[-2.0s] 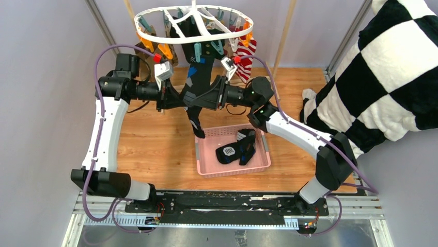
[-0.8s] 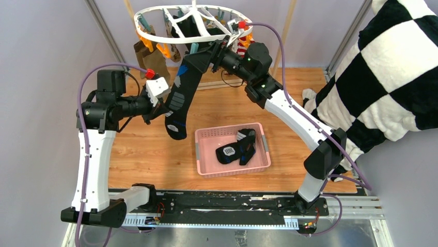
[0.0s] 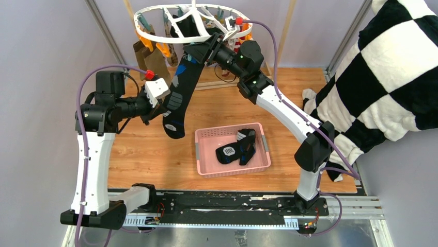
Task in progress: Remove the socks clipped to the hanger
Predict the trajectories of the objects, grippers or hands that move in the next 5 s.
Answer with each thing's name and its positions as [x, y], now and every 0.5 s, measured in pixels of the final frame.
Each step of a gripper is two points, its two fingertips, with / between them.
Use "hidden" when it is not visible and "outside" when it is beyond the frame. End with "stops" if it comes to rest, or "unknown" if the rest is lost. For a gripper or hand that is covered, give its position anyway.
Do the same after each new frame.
white round clip hanger: [192, 26] [192, 25] [194, 27] [195, 27] [196, 27] [197, 27] [198, 27] [199, 26] stops
black sock with blue and grey patches: [181, 94] [179, 108] [172, 125] [173, 128] [175, 129] [197, 138] [220, 147] [230, 151] [232, 150] stops
tan ribbed sock: [158, 66] [159, 67] [166, 75] [179, 84] [189, 83] [198, 83] [207, 83] [217, 82] [223, 78] [228, 75] [223, 84]
tan ribbed sock: [146, 60] [148, 61] [153, 70] [165, 77] [175, 80] [183, 82] [192, 83] [202, 83] [209, 82] [214, 81] [210, 80]
brown argyle sock: hidden hidden [145, 56] [146, 63] [155, 67] [162, 71] [168, 75] [173, 79] [177, 81] stops
left gripper: [168, 109]/[167, 112] [167, 113]/[166, 116] [168, 115]/[166, 118] [168, 116]/[167, 119] [169, 116]/[168, 119] [169, 112]/[170, 121] [169, 107]/[173, 123] [169, 104]/[176, 123] [169, 104]/[178, 122] [168, 104]/[180, 121] [172, 105]/[182, 123]
right gripper: [183, 48]/[190, 47] [183, 45]/[190, 44] [196, 91]/[210, 101] [194, 103]/[189, 126] [176, 112]/[170, 136] [198, 120]/[196, 140] [222, 127]/[224, 144] [236, 132]/[242, 146] [231, 115]/[239, 130] [220, 89]/[231, 104] [215, 90]/[220, 98]

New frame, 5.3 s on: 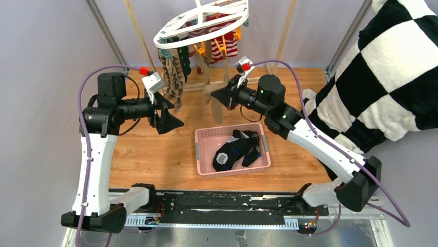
tan ribbed sock: [220, 90] [202, 101] [192, 106] stops
tan ribbed sock: [207, 80] [188, 81] [179, 82] [182, 83] [180, 82] [174, 80] [167, 78] [177, 81] [184, 82] [179, 82] [171, 80]
brown argyle sock: [177, 81] [169, 75] [165, 72] [166, 73] [163, 71] [158, 69] [150, 64] [158, 69] [163, 72] [160, 70] [154, 67]
left gripper: [174, 106]/[184, 124] [178, 106]/[186, 125] [180, 107]/[186, 124] [182, 113]/[185, 122] [183, 119]/[183, 122] [184, 120]/[184, 123] [184, 122]/[184, 124] [185, 123]/[185, 126] stops
right gripper: [211, 93]/[212, 95] [195, 107]/[196, 109] [185, 114]/[186, 117] [193, 106]/[185, 116] [196, 85]/[188, 103] [180, 65]/[194, 83] [173, 68]/[185, 86] [168, 67]/[180, 86] [168, 65]/[179, 83] [174, 66]/[185, 84] [177, 67]/[189, 86]

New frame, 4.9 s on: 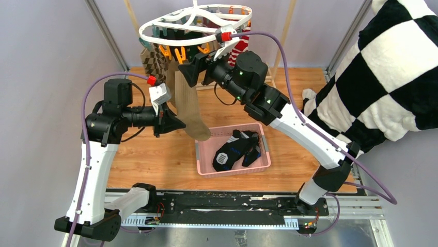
white round clip hanger: [195, 27] [196, 27] [196, 27] [197, 26] [199, 26] [201, 26] [204, 26] [203, 25] [201, 25] stops
tan ribbed sock: [190, 106] [189, 105] [189, 105] [186, 124] [186, 136] [188, 134] [189, 135] [202, 141] [225, 150] stops
tan ribbed sock: [172, 81] [173, 80] [176, 81] [181, 81] [193, 83] [205, 79] [214, 75] [207, 80] [205, 82] [197, 83] [190, 82]
brown argyle sock: [155, 68] [156, 68] [159, 69] [163, 72] [169, 76] [176, 79] [182, 82] [176, 81] [176, 80] [170, 77] [166, 74]
left gripper: [186, 124]/[185, 127] [186, 125]/[186, 128] [186, 125]/[186, 128] [186, 124]/[185, 127] [185, 126]/[184, 128] [185, 127]/[184, 130] [184, 125]/[184, 130] [176, 113]/[185, 134] [171, 110]/[183, 130] [169, 110]/[180, 128] [161, 103]/[173, 121]
right gripper: [179, 66]/[191, 86] [170, 61]/[182, 78] [173, 52]/[183, 66] [178, 53]/[189, 66] [193, 79]/[194, 95] [197, 107]/[192, 122] [190, 123]/[190, 133] [203, 134]/[203, 138] [234, 134]/[235, 143] [236, 133]/[238, 146] [213, 119]/[216, 133]

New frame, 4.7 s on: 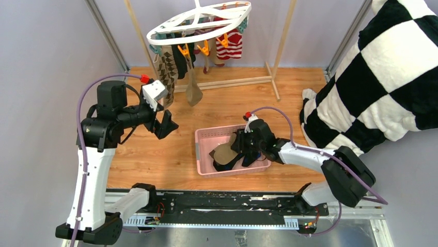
tan ribbed sock: [192, 83] [188, 81] [177, 75] [180, 80] [185, 92] [188, 105] stops
brown argyle sock: [167, 76] [165, 73] [159, 69] [158, 68] [161, 69] [169, 75] stops
left gripper: [168, 109]/[179, 126] [155, 97]/[167, 116] [146, 94]/[162, 113] [146, 96]/[163, 115] [158, 101]/[170, 118] [175, 106]/[181, 122] [184, 106]/[188, 122] [186, 107]/[190, 117] [187, 111]/[188, 117] [188, 114]/[188, 117] [189, 115]/[188, 117]
right gripper: [233, 135]/[232, 148] [194, 105]/[202, 120] [155, 98]/[165, 111] [173, 87]/[179, 95] [184, 89]/[187, 93] [186, 102]/[186, 104] [186, 106]/[187, 108] [184, 99]/[186, 105] [178, 79]/[187, 92] [175, 61]/[187, 79] [177, 52]/[187, 68]

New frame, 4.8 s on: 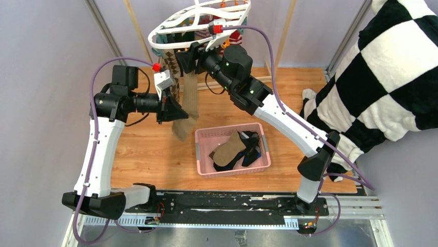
tan ribbed sock: [187, 106] [187, 106] [183, 128] [182, 133] [182, 133] [191, 130] [211, 134] [226, 144] stops
left gripper: [189, 115]/[188, 117] [188, 115]/[188, 117] [187, 123]/[186, 126] [186, 125]/[185, 128] [186, 125]/[185, 128] [183, 119]/[186, 129] [173, 105]/[182, 126] [162, 96]/[173, 119] [158, 95]/[170, 118] [151, 92]/[164, 115] [145, 90]/[159, 113]
right gripper: [176, 54]/[186, 72] [180, 48]/[188, 60] [181, 55]/[193, 71] [183, 77]/[192, 94] [186, 103]/[189, 121] [195, 116]/[196, 127] [211, 124]/[212, 127] [236, 130]/[238, 139] [244, 130]/[243, 143] [216, 121]/[219, 134] [190, 105]/[197, 118]

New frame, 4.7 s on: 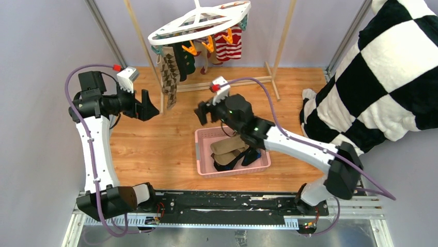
white round clip hanger: [199, 25] [197, 25] [195, 25] [198, 25] [205, 25] stops
brown argyle sock: [170, 77] [169, 76] [169, 75] [176, 83] [188, 96] [190, 105] [185, 104] [187, 99] [187, 101] [186, 102] [184, 105]
left gripper: [146, 89]/[159, 113] [144, 91]/[158, 113] [141, 92]/[157, 114] [150, 95]/[163, 115] [165, 101]/[174, 116] [174, 99]/[181, 113] [179, 98]/[184, 107] [185, 103]/[185, 105] stops
right gripper: [195, 110]/[203, 124] [186, 101]/[192, 112] [176, 92]/[181, 99] [179, 95]/[181, 99] [189, 105]/[190, 108] [189, 112]/[190, 114] [189, 107]/[186, 112] [192, 84]/[189, 96] [177, 63]/[188, 81] [175, 59]/[185, 78] [176, 55]/[185, 70]

